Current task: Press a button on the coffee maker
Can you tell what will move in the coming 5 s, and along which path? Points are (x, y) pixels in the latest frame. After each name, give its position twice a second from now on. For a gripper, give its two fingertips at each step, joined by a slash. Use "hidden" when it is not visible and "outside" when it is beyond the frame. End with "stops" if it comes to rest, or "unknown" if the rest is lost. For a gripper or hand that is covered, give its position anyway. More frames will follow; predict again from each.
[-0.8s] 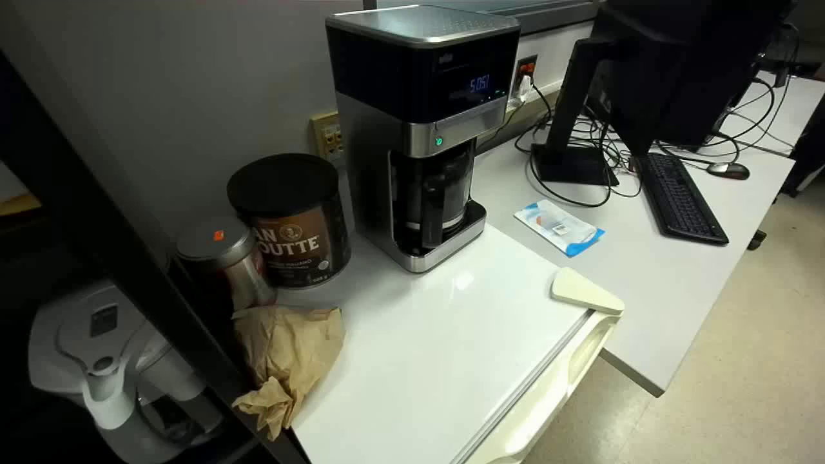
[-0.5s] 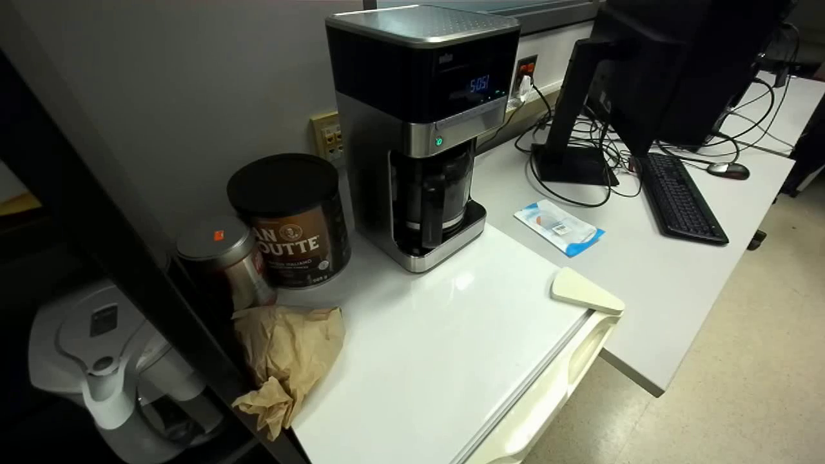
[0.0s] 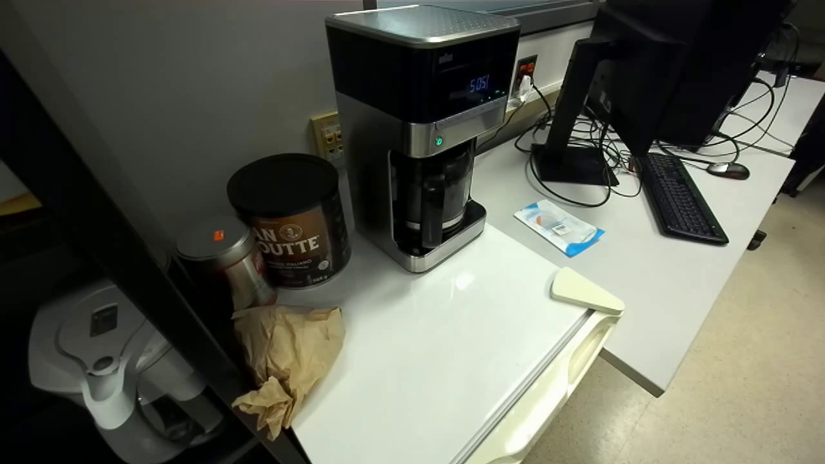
gripper: outside outside (739, 6)/(754, 65) (655, 52)/(660, 69) (595, 62)/(596, 63) (545, 81)/(545, 82) (515, 96)/(516, 97) (502, 107)/(503, 108) (501, 106)/(501, 107) (497, 120)/(497, 121) (513, 164)/(514, 165)

